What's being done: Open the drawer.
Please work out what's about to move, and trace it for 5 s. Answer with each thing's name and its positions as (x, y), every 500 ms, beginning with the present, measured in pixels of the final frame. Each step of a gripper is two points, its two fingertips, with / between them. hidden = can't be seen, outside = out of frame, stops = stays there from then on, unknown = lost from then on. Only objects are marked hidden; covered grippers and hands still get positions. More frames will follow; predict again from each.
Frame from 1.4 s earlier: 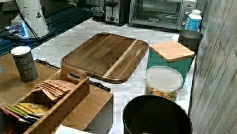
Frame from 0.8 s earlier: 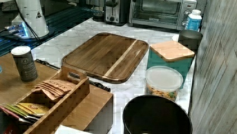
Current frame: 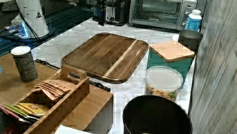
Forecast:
wooden drawer with black handle: (56, 101) (56, 101) (56, 101) (56, 101) (56, 101) (56, 101) (56, 101) (56, 101) (57, 99) (65, 91) (78, 79)
black robot gripper: (101, 26)/(123, 22) (77, 39)/(101, 34) (53, 52)/(79, 46) (63, 57)/(87, 50) (67, 64)/(90, 57) (63, 74)/(86, 68) (63, 78)/(86, 72) (63, 80)/(86, 75) (65, 78)/(86, 72) (74, 70)/(94, 65) (88, 60)/(106, 55)

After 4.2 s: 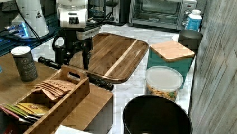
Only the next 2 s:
wooden drawer with black handle: (57, 99) (70, 86) (83, 74) (85, 72) (87, 71)
black robot gripper: (65, 77)/(87, 71) (79, 66)/(98, 61) (94, 56)/(110, 51) (95, 54)/(111, 49) (97, 52)/(112, 48)

